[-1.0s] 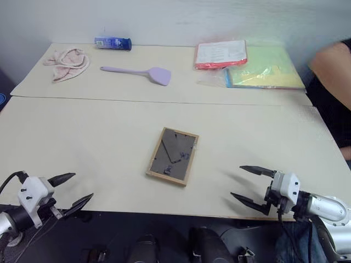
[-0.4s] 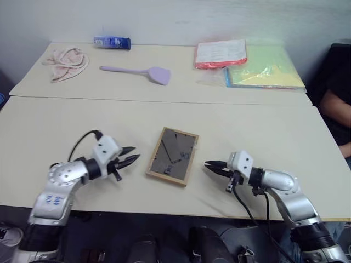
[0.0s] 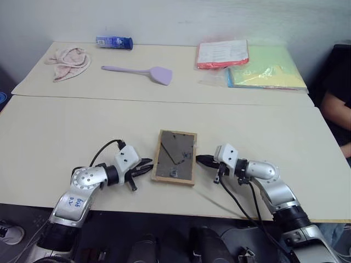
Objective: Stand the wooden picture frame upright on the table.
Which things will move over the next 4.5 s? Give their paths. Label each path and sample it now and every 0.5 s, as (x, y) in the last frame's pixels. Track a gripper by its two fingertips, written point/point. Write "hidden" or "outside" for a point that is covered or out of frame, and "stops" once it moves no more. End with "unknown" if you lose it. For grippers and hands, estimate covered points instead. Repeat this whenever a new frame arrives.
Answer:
wooden picture frame: (175, 157) (176, 157) (174, 156) (173, 151) (177, 150) (174, 148) (164, 150) (169, 152) (175, 134) (185, 138)
left gripper: (153, 160)/(154, 165) (143, 172)/(145, 170) (164, 166)/(167, 164) (167, 167)/(170, 166) (167, 169)/(171, 167) (165, 166)/(169, 164) (157, 164)/(160, 161) (162, 164)/(165, 162) (111, 134)/(114, 127) (125, 158)/(134, 179)
right gripper: (196, 157)/(196, 159) (202, 164)/(202, 166) (194, 164)/(194, 165) (194, 152)/(191, 161) (180, 132)/(172, 151) (189, 136)/(184, 164) (202, 133)/(200, 159) (182, 141)/(183, 155) (183, 133)/(182, 140) (191, 147)/(189, 153)

